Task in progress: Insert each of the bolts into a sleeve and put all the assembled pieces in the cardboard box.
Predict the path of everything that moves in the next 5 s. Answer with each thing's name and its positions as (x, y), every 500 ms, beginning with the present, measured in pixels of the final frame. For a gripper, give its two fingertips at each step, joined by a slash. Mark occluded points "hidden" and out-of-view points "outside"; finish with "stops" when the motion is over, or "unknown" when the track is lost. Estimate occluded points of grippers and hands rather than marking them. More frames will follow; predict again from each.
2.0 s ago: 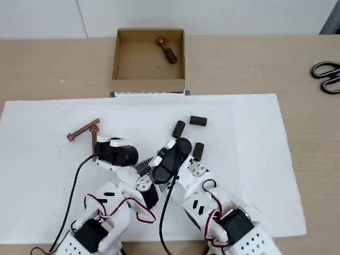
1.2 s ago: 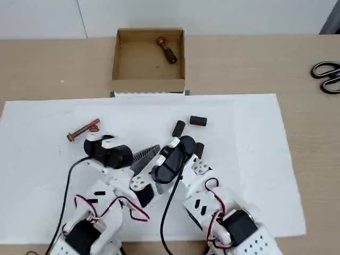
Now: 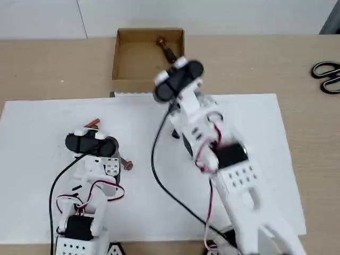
right gripper: (172, 94)/(181, 87) (163, 58)/(171, 52) (158, 51)/(166, 43) (158, 47)/(172, 33) (165, 58)/(179, 48) (175, 76)/(190, 71) (185, 110)/(201, 109) (184, 132)/(202, 132) (182, 142)/(201, 142) (182, 145)/(201, 144) (185, 144)/(202, 143)

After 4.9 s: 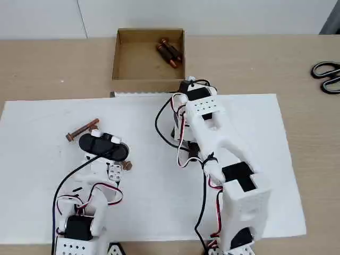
black sleeve: (194, 152) (196, 143) (202, 142) hidden hidden hidden hidden hidden (205, 146) hidden hidden
left gripper: (106, 141)/(110, 142) (106, 141)/(110, 142) (106, 141)/(110, 142) (106, 141)/(110, 142) (106, 141)/(110, 142) (106, 141)/(110, 142) (106, 141)/(110, 142) (106, 141)/(110, 142) (106, 141)/(110, 142) (97, 136)/(104, 137) (89, 131)/(98, 132)
right gripper: (184, 146)/(201, 145) (188, 138)/(204, 137) (195, 137)/(210, 135) (185, 127)/(200, 125) (196, 138)/(210, 136) (201, 146)/(216, 144) (197, 146)/(212, 145) (198, 146)/(211, 145) (199, 146)/(210, 146) (205, 149)/(217, 149) (212, 153)/(223, 152)

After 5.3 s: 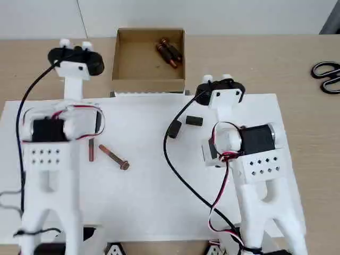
copper bolt: (91, 143) (91, 143) (91, 143) (91, 143) (91, 143) (88, 143) (92, 141) (90, 123) hidden (93, 133) (133, 126)
left gripper: (83, 127)/(95, 129) (84, 131)/(95, 132) (84, 135)/(95, 136) (83, 132)/(96, 133) (85, 134)/(98, 135) (83, 139)/(93, 140) (89, 135)/(96, 137) (87, 117)/(93, 117) (86, 124)/(93, 125) (81, 125)/(92, 123) (122, 122)/(134, 118)
right gripper: (216, 155)/(227, 154) (226, 160)/(237, 159) (235, 165)/(248, 165) (235, 165)/(248, 165) (235, 165)/(247, 165) (235, 165)/(247, 165) (235, 165)/(247, 165) (242, 158)/(254, 155) (234, 174)/(245, 169) (203, 156)/(213, 150) (168, 157)/(177, 150)

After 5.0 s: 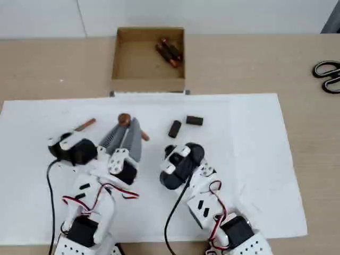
copper bolt: (133, 126) (147, 131) (142, 129) (141, 128) (142, 127) (145, 131) (143, 130) (144, 131) (151, 138) (157, 145) (162, 147)
black sleeve: (173, 154) (168, 154) (168, 152) (167, 146) stops
left gripper: (122, 122)/(134, 118) (135, 126)/(148, 122) (130, 124)/(143, 120) (129, 122)/(141, 117) (129, 122)/(142, 117) (132, 125)/(145, 120) (130, 124)/(143, 120) (131, 125)/(143, 121) (137, 131)/(150, 127) (144, 137)/(156, 134) (145, 139)/(163, 139)
right gripper: (168, 157)/(177, 150) (163, 158)/(173, 150) (162, 156)/(172, 147) (158, 147)/(168, 137) (158, 149)/(168, 139) (158, 149)/(168, 139) (158, 149)/(168, 138) (158, 148)/(168, 138) (157, 148)/(166, 137) stops

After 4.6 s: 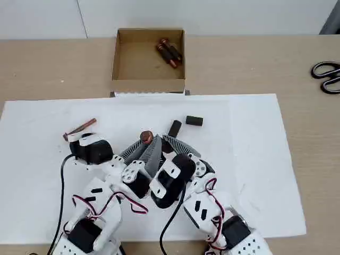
copper bolt: (158, 146) (164, 147) (169, 148) (175, 147) (191, 140) hidden hidden hidden (166, 63) hidden hidden
black sleeve: (166, 149) (166, 147) (167, 145) (173, 143) (190, 136) hidden hidden hidden (165, 61) hidden hidden
left gripper: (145, 138)/(158, 135) (146, 139)/(165, 140) (146, 139)/(172, 145) (139, 134)/(146, 136) (110, 129)/(114, 129) (102, 131)/(106, 131) (97, 132)/(101, 132) stops
right gripper: (156, 148)/(163, 135) (157, 147)/(165, 134) (157, 146)/(166, 133) (164, 142)/(173, 131) (179, 130)/(191, 120) (179, 104)/(190, 95) (174, 76)/(184, 67) (161, 54)/(171, 43) (157, 60)/(167, 45) (154, 62)/(167, 49) (161, 79)/(175, 69)

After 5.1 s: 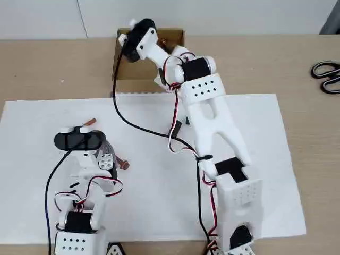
black sleeve: (175, 129) (175, 129) (175, 129) (175, 129) (175, 129) (175, 129) (176, 130) (178, 131) (178, 131) (178, 127) (186, 109)
right gripper: (163, 83)/(177, 73) (169, 104)/(185, 99) (172, 109)/(188, 107) (167, 125)/(184, 122) (164, 127)/(181, 124) (162, 127)/(180, 123) (163, 127)/(181, 124) (169, 130)/(185, 126) (170, 130)/(184, 127) (172, 127)/(183, 124) (180, 108)/(191, 106)

